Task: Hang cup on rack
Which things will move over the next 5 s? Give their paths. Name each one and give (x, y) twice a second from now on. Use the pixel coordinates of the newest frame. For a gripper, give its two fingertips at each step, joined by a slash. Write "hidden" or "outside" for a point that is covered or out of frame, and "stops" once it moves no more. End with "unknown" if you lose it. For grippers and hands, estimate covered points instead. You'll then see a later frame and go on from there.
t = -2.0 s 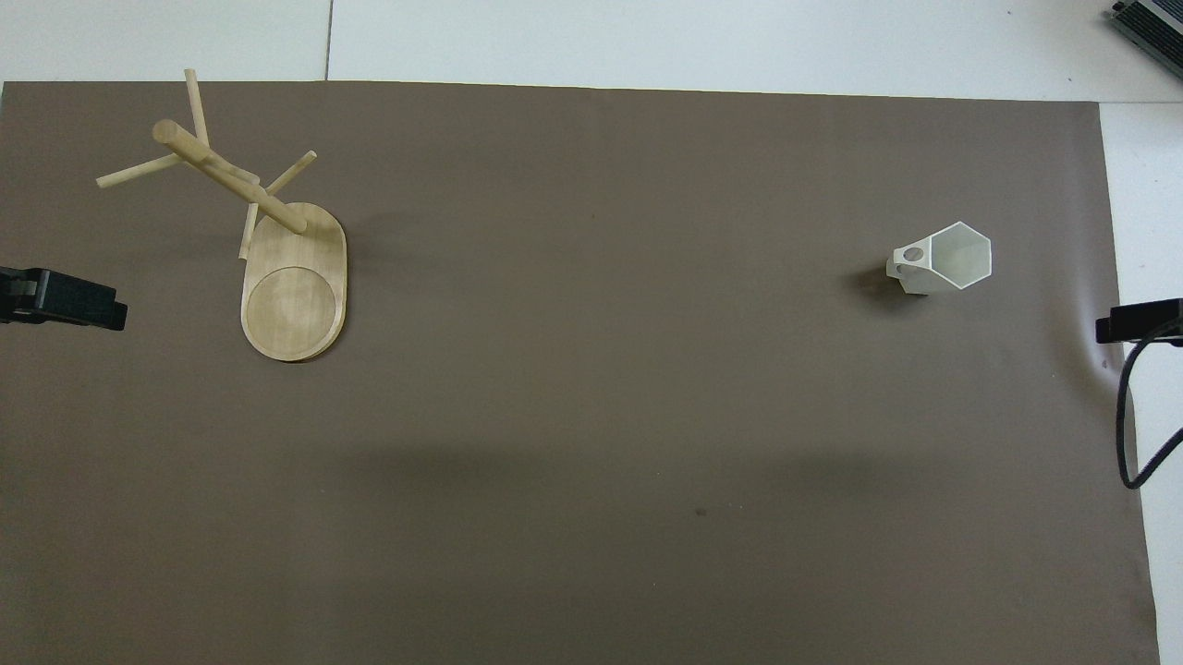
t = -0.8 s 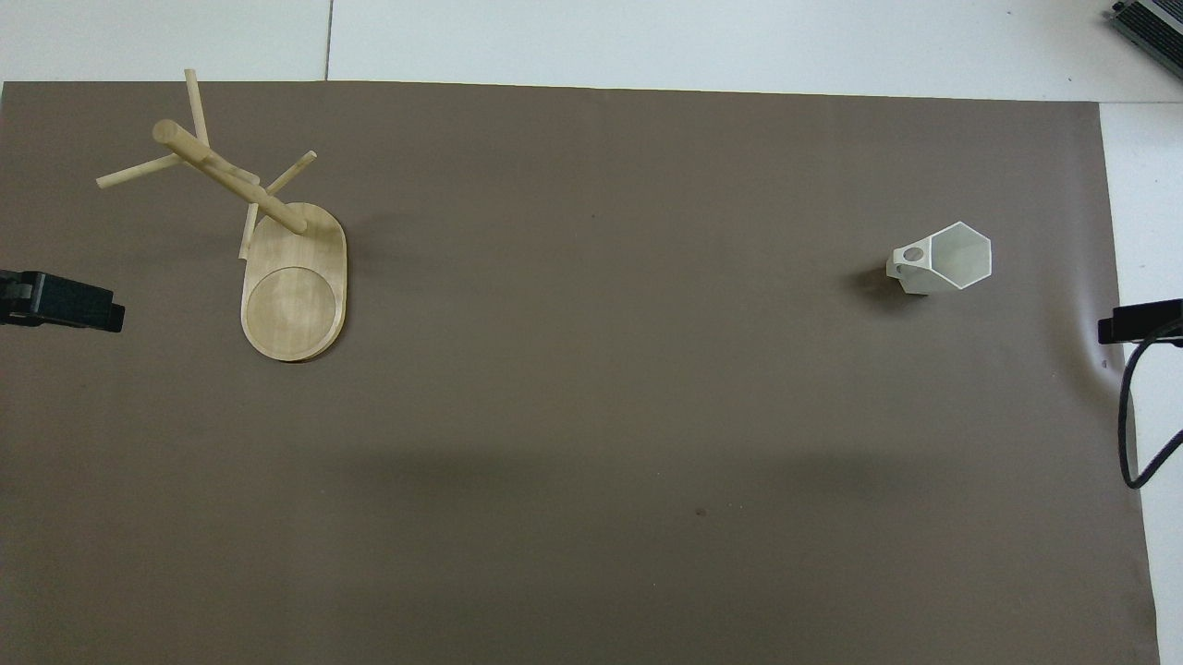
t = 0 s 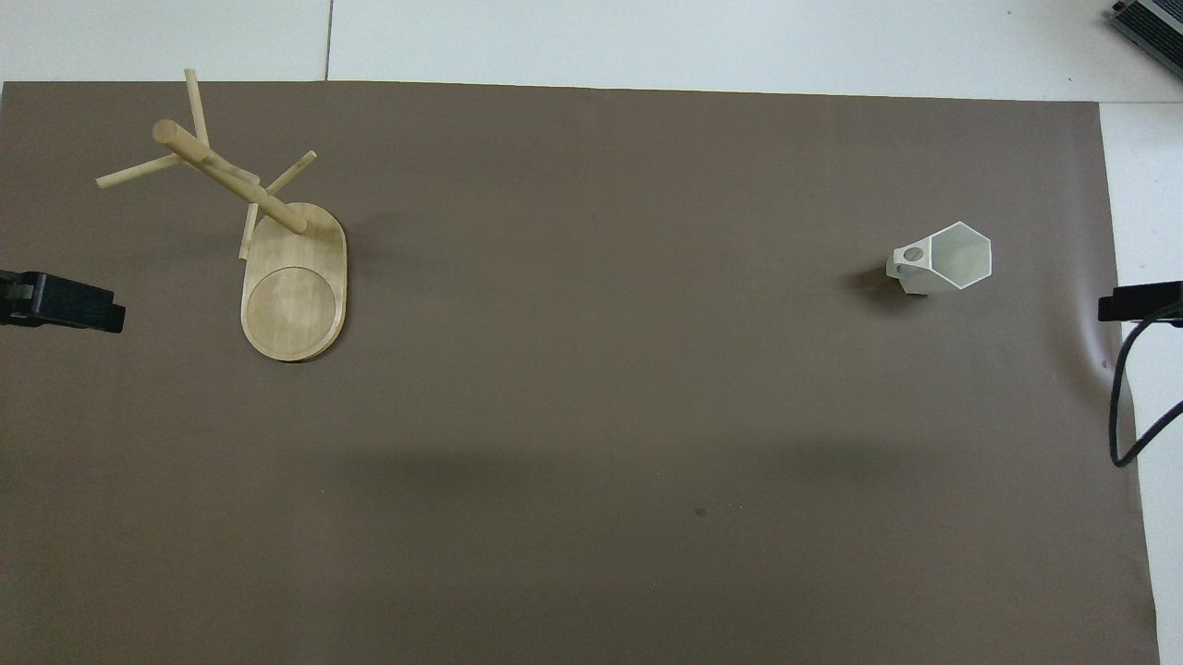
white faceted cup: (941, 259) (941, 259) (941, 259) (941, 259) (941, 259) (941, 259) (941, 259) (936, 257) (937, 253) (955, 243) (977, 249)
robot's right gripper: outside/(1108, 309) (1159, 281)/(1068, 276) (1085, 254)/(1005, 251) (1036, 248)/(965, 243) (1019, 248)/(951, 244) (1012, 247)/(948, 247) (988, 252)/(954, 252) (968, 252)/(965, 252) (969, 249)/(966, 249) (992, 236)/(989, 236) (1021, 241)/(1017, 241)

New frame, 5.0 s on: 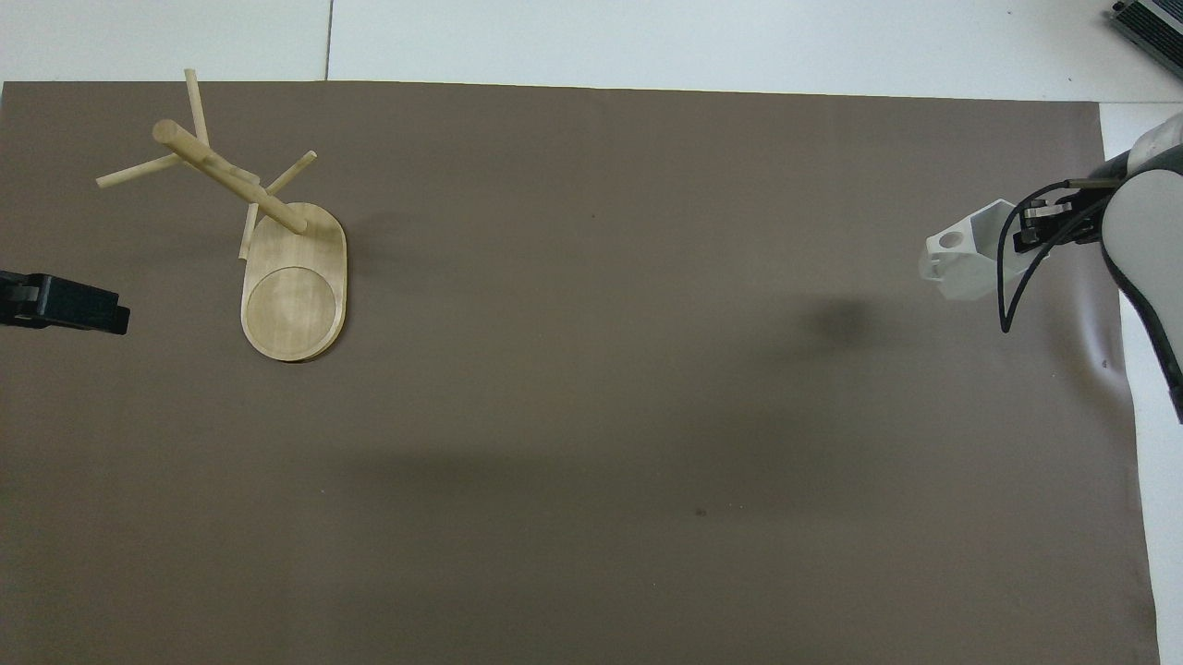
white faceted cup: (978, 249) (1022, 255) (942, 248) (786, 232) (609, 196) (449, 176) (373, 219) (355, 281) stops
robot's left gripper: (113, 319)/(4, 312) (125, 321)/(15, 312) (125, 322)/(16, 313) (125, 318)/(16, 309) (166, 312)/(71, 283) (236, 320)/(159, 274) (265, 339)/(211, 261) (246, 345)/(209, 252) (279, 357)/(251, 259) (312, 364)/(287, 264) (345, 371)/(321, 269)
robot's right gripper: (1022, 242)/(1018, 242) (1071, 247)/(1067, 247) (985, 239)/(982, 239) (831, 227)/(828, 226) (654, 203)/(651, 201) (496, 194)/(493, 191) (431, 226)/(428, 224) (410, 296)/(406, 295) stops

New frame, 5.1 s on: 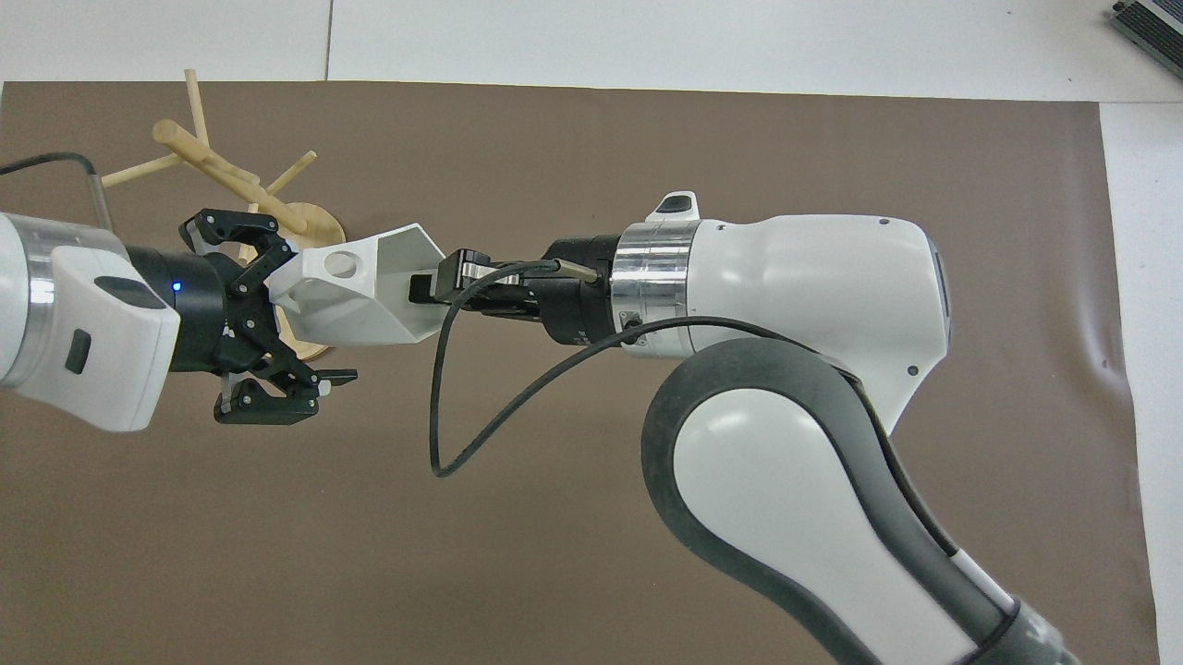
white faceted cup: (360, 288) (362, 284) (362, 284) (360, 289) (358, 291) (355, 295) (353, 297) (349, 295) (341, 290) (333, 290) (315, 282)
robot's left gripper: (347, 370)/(322, 269) (352, 368)/(325, 267) (355, 363)/(328, 263) (358, 368)/(330, 269) (355, 363)/(326, 266) (354, 354)/(332, 280) (351, 356)/(330, 282) (348, 358)/(328, 284) (337, 353)/(316, 281) (329, 352)/(308, 280) (304, 352)/(278, 286)
robot's right gripper: (418, 291)/(414, 290) (420, 288)/(417, 287) (421, 288)/(417, 287) (418, 293)/(414, 291) (418, 294)/(415, 293) (417, 298)/(413, 297) (414, 300)/(411, 299) (414, 302)/(408, 300) (439, 308)/(390, 289) (467, 306)/(394, 281) (640, 203)/(572, 202)

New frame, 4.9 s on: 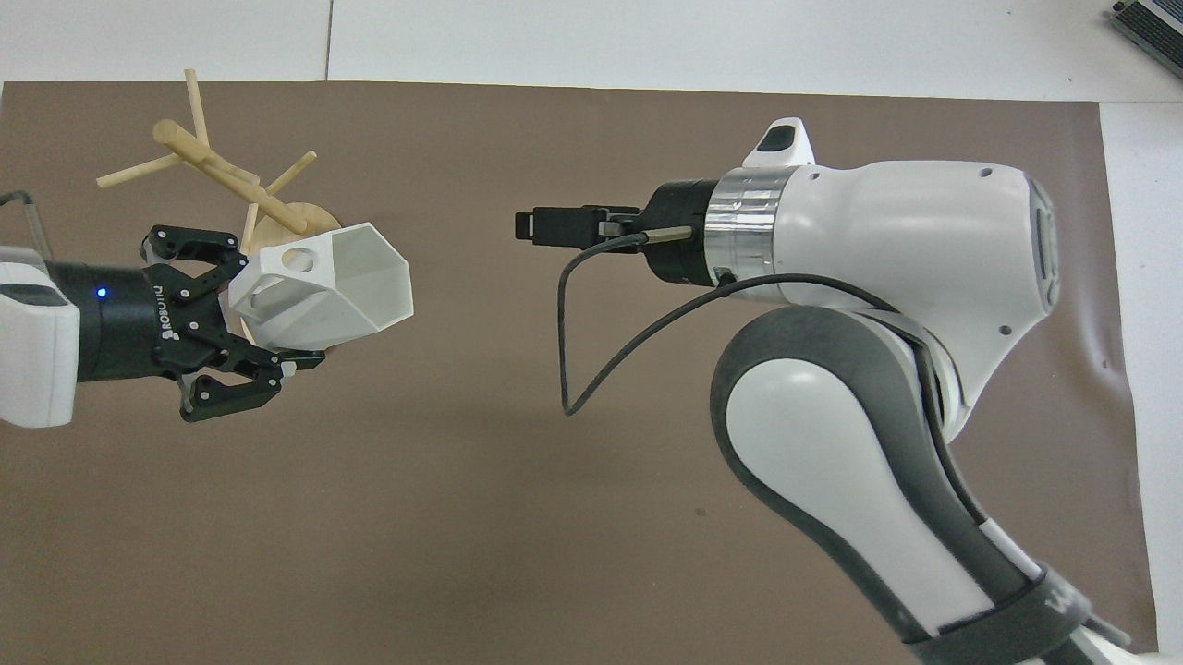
white faceted cup: (323, 288) (290, 262) (309, 253) (314, 225) (325, 212) (328, 205) (315, 202) (298, 198) (288, 196) (281, 190) (276, 187)
robot's left gripper: (315, 352)/(291, 283) (290, 328)/(250, 272) (320, 317)/(268, 281) (328, 278)/(274, 252) (353, 262)/(300, 239) (350, 255)/(297, 235) (344, 251)/(291, 235) (328, 245)/(275, 233) (325, 245)/(273, 236) (315, 233)/(267, 229) (319, 230)/(274, 231)
robot's right gripper: (594, 227)/(524, 224) (751, 188)/(686, 192) (924, 209)/(849, 225) (1061, 265)/(978, 274) (1181, 313)/(1082, 318) (1168, 302)/(1070, 305) outside/(1087, 307) stops

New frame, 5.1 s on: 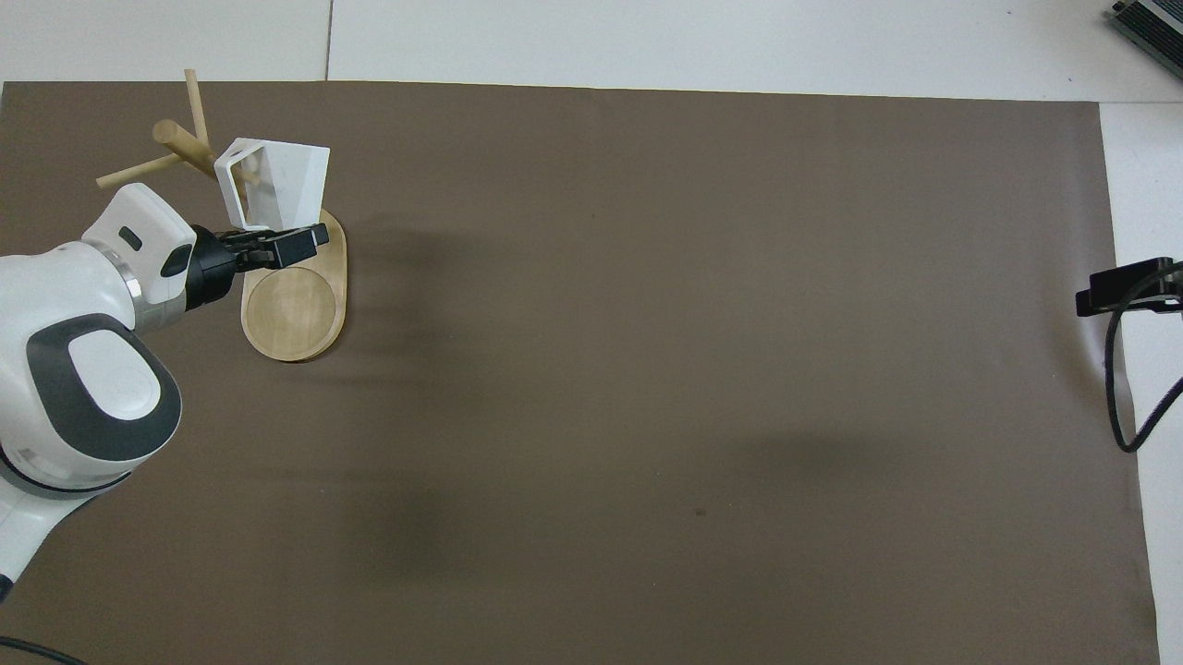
robot's left gripper: (317, 228)/(273, 230) (300, 227)/(258, 232) (300, 227)/(259, 233) (304, 227)/(248, 236) (300, 227)/(242, 234) (214, 241)/(142, 231) (125, 290)/(27, 277) (112, 323)/outside (129, 358)/(17, 341) (85, 363)/outside (78, 362)/outside

